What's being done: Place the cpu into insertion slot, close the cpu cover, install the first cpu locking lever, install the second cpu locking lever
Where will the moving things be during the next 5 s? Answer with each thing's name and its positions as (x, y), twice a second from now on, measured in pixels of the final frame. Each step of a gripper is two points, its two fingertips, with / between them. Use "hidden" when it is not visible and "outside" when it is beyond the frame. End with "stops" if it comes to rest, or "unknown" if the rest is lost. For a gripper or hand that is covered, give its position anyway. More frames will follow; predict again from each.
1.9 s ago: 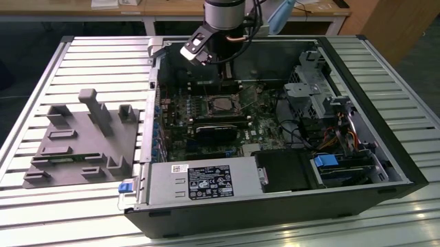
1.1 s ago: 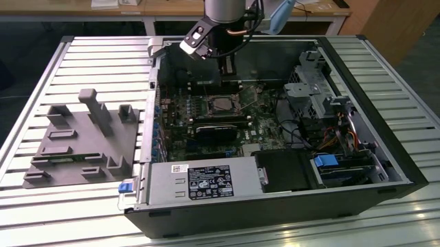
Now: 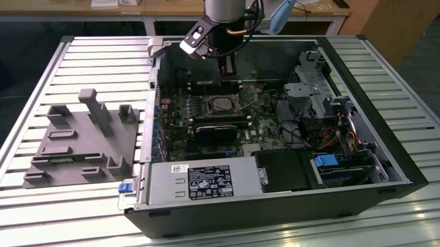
gripper: (225, 90)/(225, 90) (226, 89)/(226, 89) (226, 87)/(226, 87) (226, 87)/(226, 87) (227, 87)/(227, 87) (229, 87)/(229, 87) (231, 87)/(231, 86) (234, 86)/(234, 86) (237, 85)/(237, 85) (239, 85)/(239, 85) (241, 84)/(241, 84)

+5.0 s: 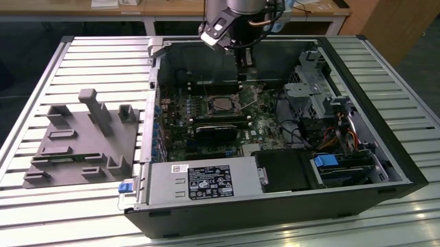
gripper: (241, 84)/(241, 84) (242, 84)/(242, 84) (243, 83)/(243, 83) (245, 83)/(245, 83) (248, 82)/(248, 82) (252, 83)/(252, 82) (256, 83)/(256, 83) (257, 84)/(257, 84) (258, 84)/(258, 84) (260, 86)/(260, 86) (262, 88)/(262, 88)

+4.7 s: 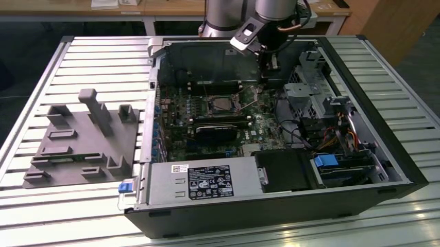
gripper: (261, 87)/(261, 87) (262, 89)/(262, 89) (262, 91)/(262, 91) (262, 92)/(262, 92) (262, 94)/(262, 94) (262, 95)/(262, 95) (262, 96)/(262, 96) (261, 96)/(261, 96) (257, 97)/(257, 97) stops

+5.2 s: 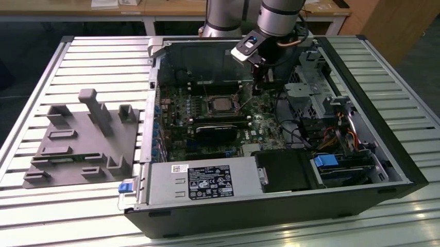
metal CPU socket cover: (244, 95) (239, 97) (234, 99) (229, 101) (224, 103) stops
gripper: (254, 98)/(254, 98) (252, 98)/(252, 98) (246, 98)/(246, 98) (241, 98)/(241, 98) (237, 98)/(237, 98) (235, 99)/(235, 99) (231, 99)/(231, 99) (228, 100)/(228, 100) stops

